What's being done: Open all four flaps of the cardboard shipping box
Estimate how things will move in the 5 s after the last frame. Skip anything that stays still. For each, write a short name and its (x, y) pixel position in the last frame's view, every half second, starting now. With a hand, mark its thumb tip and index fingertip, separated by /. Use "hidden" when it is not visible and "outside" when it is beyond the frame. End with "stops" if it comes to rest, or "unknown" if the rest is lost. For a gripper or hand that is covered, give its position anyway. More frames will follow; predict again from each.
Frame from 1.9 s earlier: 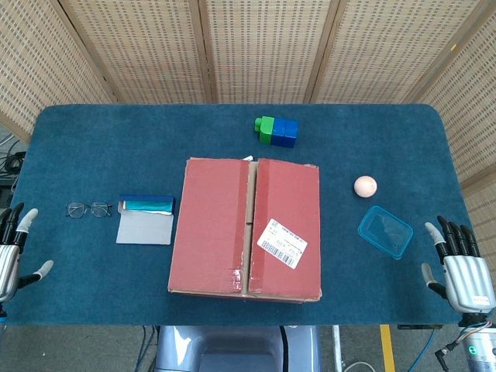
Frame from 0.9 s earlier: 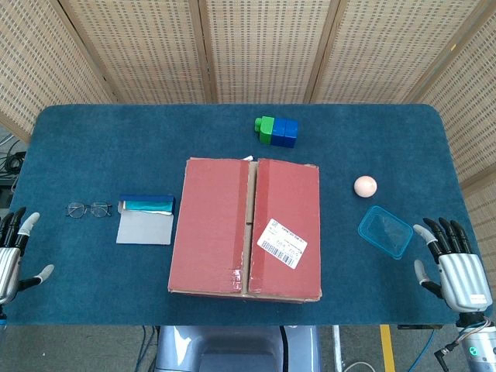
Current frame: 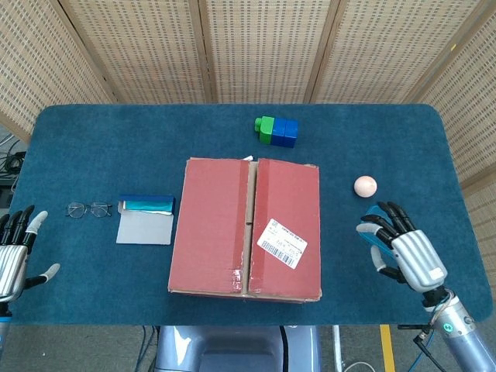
red cardboard shipping box: (246, 229) (246, 229) (246, 229) (246, 229) (246, 229) (247, 229) (247, 228) (246, 228) (247, 228) (255, 228) (264, 229)
left robot hand: (59, 265)/(47, 212) (63, 264)/(52, 212) (61, 266)/(50, 213) (60, 267)/(48, 214) (60, 268)/(48, 215) (61, 268)/(50, 215) (63, 266)/(52, 213) (64, 265)/(54, 212) (65, 265)/(55, 212) stops
right robot hand: (374, 247)/(357, 229) (307, 244)/(285, 231) (278, 239)/(260, 233) (267, 238)/(249, 233) (262, 235)/(248, 233) (264, 230)/(255, 232) (273, 220)/(266, 224) (287, 208)/(279, 212) (303, 196)/(296, 200) (329, 186)/(322, 189) (358, 182)/(350, 184)

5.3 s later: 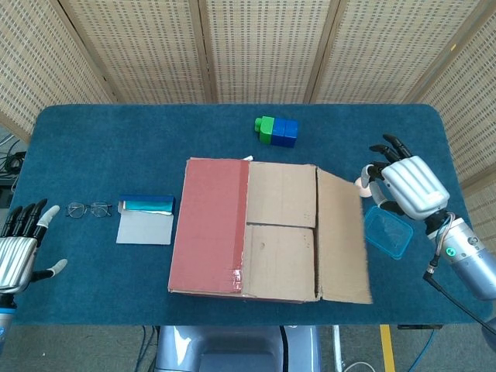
red cardboard shipping box: (267, 230) (261, 230) (261, 230) (261, 230) (261, 230) (261, 230) (261, 230) (261, 229) (261, 227) (254, 226) (246, 227)
left robot hand: (66, 260)/(58, 207) (80, 253)/(81, 198) (120, 252)/(133, 196) (173, 261)/(191, 213) (219, 270)/(238, 227) (245, 270)/(256, 235) (248, 265)/(253, 232) (238, 256)/(240, 223) (222, 243)/(221, 211) (184, 230)/(181, 197) (155, 227)/(155, 192)
right robot hand: (372, 184)/(364, 186) (385, 195)/(368, 167) (403, 213)/(393, 178) (407, 224)/(400, 188) (408, 227)/(401, 191) (409, 226)/(403, 190) (410, 225)/(403, 189) (409, 224)/(403, 188) (408, 223)/(401, 188) (403, 223)/(396, 188) (400, 224)/(393, 189)

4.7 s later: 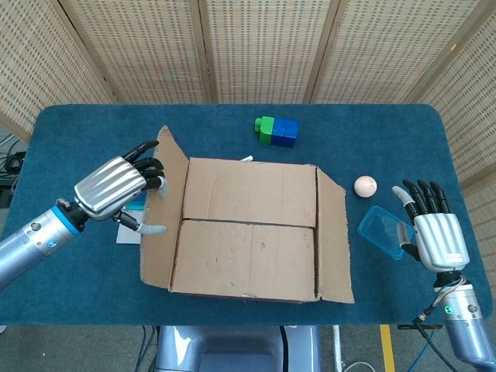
red cardboard shipping box: (247, 225) (244, 229) (242, 230) (242, 230) (242, 230) (242, 230) (242, 230) (242, 230) (242, 221) (243, 209) (242, 221)
left robot hand: (166, 229)/(164, 196) (148, 225)/(149, 189) (160, 225)/(176, 177) (187, 226)/(210, 173) (197, 226)/(218, 173) (200, 221)/(219, 167) (194, 201)/(211, 142) (182, 176)/(199, 113) (191, 148)/(200, 87) (190, 138)/(197, 81) (200, 162)/(202, 115)
right robot hand: (401, 223)/(393, 188) (400, 225)/(392, 189) (400, 226)/(393, 191) (401, 228)/(394, 192) (403, 227)/(397, 191) (405, 226)/(399, 191) (402, 227)/(395, 191) (398, 229)/(390, 195) (398, 231)/(389, 196) stops

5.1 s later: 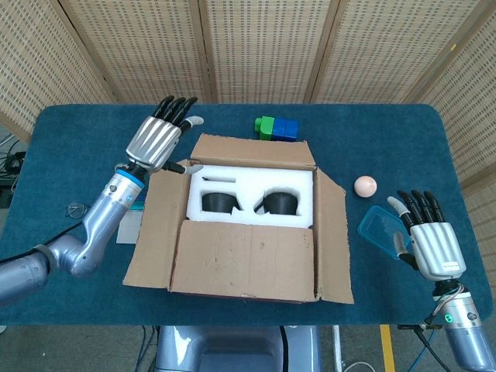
red cardboard shipping box: (242, 223) (242, 225) (242, 225) (242, 225) (242, 225) (242, 225) (242, 225) (242, 225) (242, 237) (242, 244) (242, 249)
left robot hand: (202, 167)/(203, 122) (196, 203)/(191, 181) (201, 226)/(197, 205) (210, 239)/(205, 215) (210, 245)/(205, 221) (201, 243)/(198, 221) (188, 253)/(194, 233) (167, 280)/(185, 274) (155, 303)/(173, 303) (151, 296)/(167, 287) (133, 268)/(139, 239)
right robot hand: (397, 233)/(388, 198) (397, 234)/(388, 199) (399, 236)/(391, 200) (402, 236)/(395, 201) (403, 236)/(396, 201) (401, 236)/(394, 200) (399, 236)/(391, 200) (399, 235)/(391, 199) (399, 235)/(391, 199) (401, 235)/(393, 199) (407, 234)/(400, 199)

